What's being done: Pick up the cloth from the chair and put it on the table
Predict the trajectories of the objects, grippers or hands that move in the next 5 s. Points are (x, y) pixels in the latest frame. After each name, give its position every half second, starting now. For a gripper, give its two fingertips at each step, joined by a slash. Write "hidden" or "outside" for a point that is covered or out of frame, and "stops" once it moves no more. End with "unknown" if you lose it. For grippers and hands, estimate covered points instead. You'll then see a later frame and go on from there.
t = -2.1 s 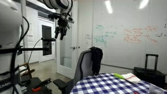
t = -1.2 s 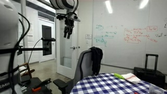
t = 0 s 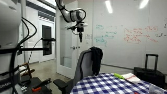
black cloth: (96, 60) (96, 60) (96, 60) (96, 60) (96, 60) (96, 60) (96, 60) (96, 60) (95, 60) (99, 58) (101, 66)
gripper: (81, 42)/(82, 42) (81, 44)/(82, 42) (83, 46)/(85, 43) (83, 49)/(85, 46) (84, 51)/(86, 48) (86, 54)/(88, 52) (89, 56)/(90, 55) (90, 52)/(90, 52) (92, 48)/(93, 48) (99, 43)/(99, 43) (101, 46)/(101, 46)

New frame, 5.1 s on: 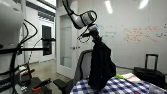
black cloth: (102, 67) (99, 71) (93, 72) (92, 74) (93, 75) (94, 78) (94, 79) (97, 81) (99, 83) (101, 85) (103, 85)
gripper: (101, 47)/(101, 47) (98, 52)/(99, 52) (92, 54)/(92, 54) (92, 58)/(93, 58) (93, 58)/(93, 58) (95, 63)/(96, 63) (95, 64)/(96, 63) (96, 64)/(97, 63) (107, 71)/(107, 71) (109, 78)/(110, 77) (114, 78)/(115, 78)

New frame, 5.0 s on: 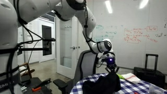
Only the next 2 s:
gripper: (114, 78)/(115, 78) (114, 80)/(118, 79) (113, 77)/(122, 76) (114, 73)/(125, 73) (115, 72)/(128, 72)

